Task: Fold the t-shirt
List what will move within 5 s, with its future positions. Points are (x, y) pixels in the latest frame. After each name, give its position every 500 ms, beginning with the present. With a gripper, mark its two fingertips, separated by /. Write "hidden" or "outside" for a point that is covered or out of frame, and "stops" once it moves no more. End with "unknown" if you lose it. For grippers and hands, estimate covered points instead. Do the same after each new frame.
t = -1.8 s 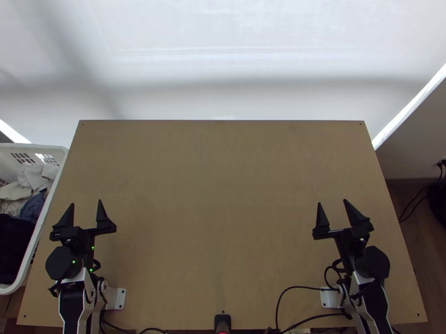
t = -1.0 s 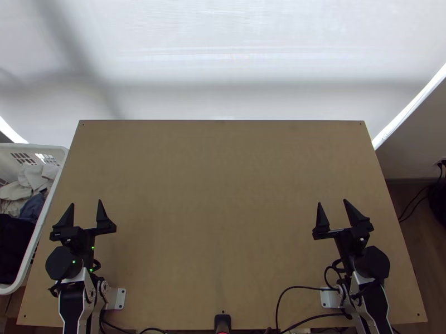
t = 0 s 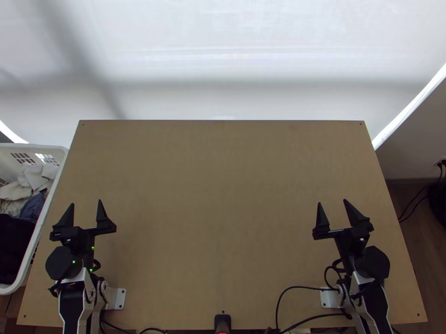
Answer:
black t-shirt: (7, 240) (7, 240) (7, 240) (7, 240) (7, 240) (7, 240) (7, 239) (7, 234) (9, 215) (27, 200) (69, 191)
dark navy garment: (13, 252) (13, 252) (13, 252) (13, 252) (13, 252) (13, 252) (13, 251) (13, 248) (13, 237) (19, 225) (31, 213)
robot's left gripper: (89, 201)/(89, 201) (89, 201)/(89, 201) (84, 201)/(84, 201) (55, 208)/(55, 208) outside outside outside (7, 229)/(7, 229) outside (26, 131)/(26, 131) (121, 141)/(155, 147)

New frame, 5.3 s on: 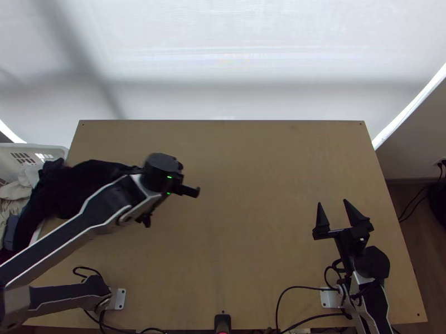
black t-shirt: (94, 186) (139, 196) (194, 206) (200, 206) stops
dark navy garment: (38, 205) (59, 205) (75, 212) (77, 212) (77, 212) (77, 212) (77, 212) (63, 208) (39, 202) (15, 195) (15, 209)
robot's left gripper: (168, 164)/(198, 174) (221, 181)/(248, 193) (272, 191)/(299, 207) (309, 187)/(309, 187) (210, 122)/(210, 122) (99, 143)/(99, 143) (92, 193)/(92, 193) (88, 197)/(88, 197) (46, 167)/(46, 167) outside outside

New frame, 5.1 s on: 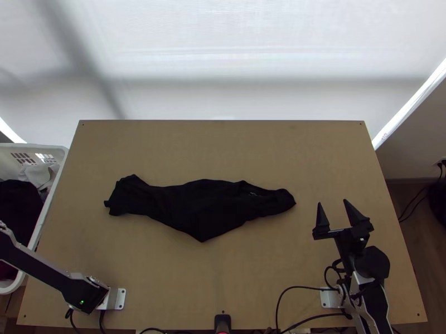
robot's left gripper: outside (45, 128)/(45, 128) (119, 131)/(119, 131) (151, 156)/(151, 156) (147, 160)/(147, 160) (144, 155)/(144, 155) (126, 143)/(126, 143) (110, 142)/(110, 142) (110, 143)/(110, 143) stops
robot's right gripper: (332, 200)/(332, 200) (332, 200)/(332, 200) (332, 200)/(332, 200) (332, 200)/(332, 200) (322, 202)/(322, 202) (295, 184)/(295, 184) (233, 176)/(233, 176) (215, 181)/(215, 181) (210, 180)/(210, 180) (206, 177)/(206, 177) (206, 179)/(206, 179)

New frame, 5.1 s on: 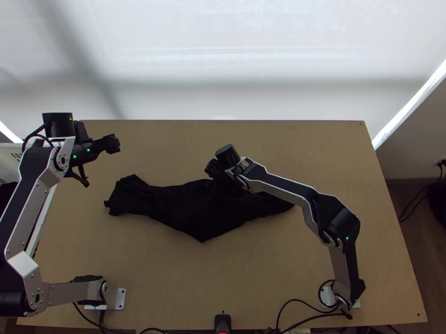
black t-shirt: (201, 206) (201, 206) (201, 205) (202, 199) (203, 198) (204, 197) (200, 187) (196, 176) (200, 171) (203, 165) (203, 165)
robot's left gripper: (107, 145)/(107, 145) (107, 144)/(107, 144) (105, 144)/(105, 144) (111, 146)/(111, 146) (128, 167)/(128, 167) (136, 171)/(136, 171) (129, 164)/(129, 164) (110, 118)/(110, 118) (79, 123)/(105, 113) (108, 135)/(131, 129) (134, 132)/(134, 132)
robot's right gripper: (206, 179)/(206, 179) (210, 185)/(210, 185) (207, 179)/(207, 179) (210, 160)/(210, 160) (222, 160)/(222, 160) (224, 158)/(224, 158) (226, 153)/(226, 153) (238, 124)/(238, 124) (258, 105)/(258, 105) (257, 123)/(257, 123) (256, 123)/(256, 123)

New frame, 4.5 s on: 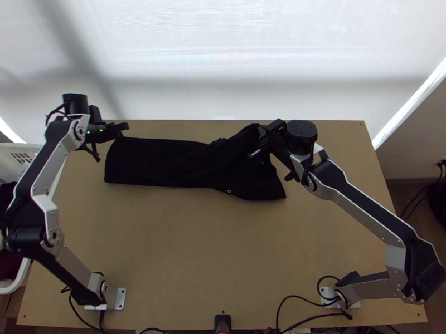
robot's left gripper: (108, 135)/(131, 129) (134, 132)/(134, 132) (123, 119)/(123, 119) (111, 139)/(111, 139) (115, 151)/(115, 151) (122, 152)/(122, 152) (122, 153)/(122, 153) (124, 158)/(124, 158) (123, 148)/(123, 148) (106, 116)/(106, 116) (123, 165)/(123, 165)
robot's right gripper: (257, 123)/(257, 123) (256, 123)/(256, 123) (252, 126)/(252, 126) (252, 126)/(252, 126) (252, 127)/(252, 127) (252, 127)/(252, 127) (252, 127)/(252, 127) (252, 127)/(252, 127) (256, 125)/(256, 125) (265, 122)/(265, 122) (269, 125)/(269, 125)

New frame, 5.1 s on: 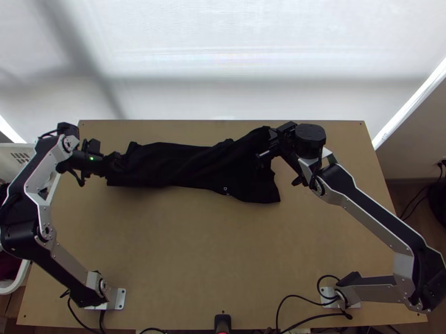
black t-shirt: (203, 167) (201, 168) (201, 169) (201, 169) (199, 168) (197, 158) (194, 126) (196, 78) (212, 87) (224, 189) (226, 224)
robot's left gripper: (126, 171)/(126, 171) (130, 185)/(130, 185) (127, 180)/(127, 180) (126, 179)/(126, 179) (124, 171)/(124, 171) (97, 128)/(100, 126) (51, 90)/(74, 76) (4, 42)/(32, 24) outside outside (77, 159)/(77, 159)
robot's right gripper: (269, 126)/(269, 126) (269, 126)/(269, 126) (269, 126)/(269, 126) (269, 126)/(269, 126) (269, 126)/(269, 126) (283, 112)/(283, 112) (310, 79)/(310, 79) outside outside outside (358, 167)/(358, 167)

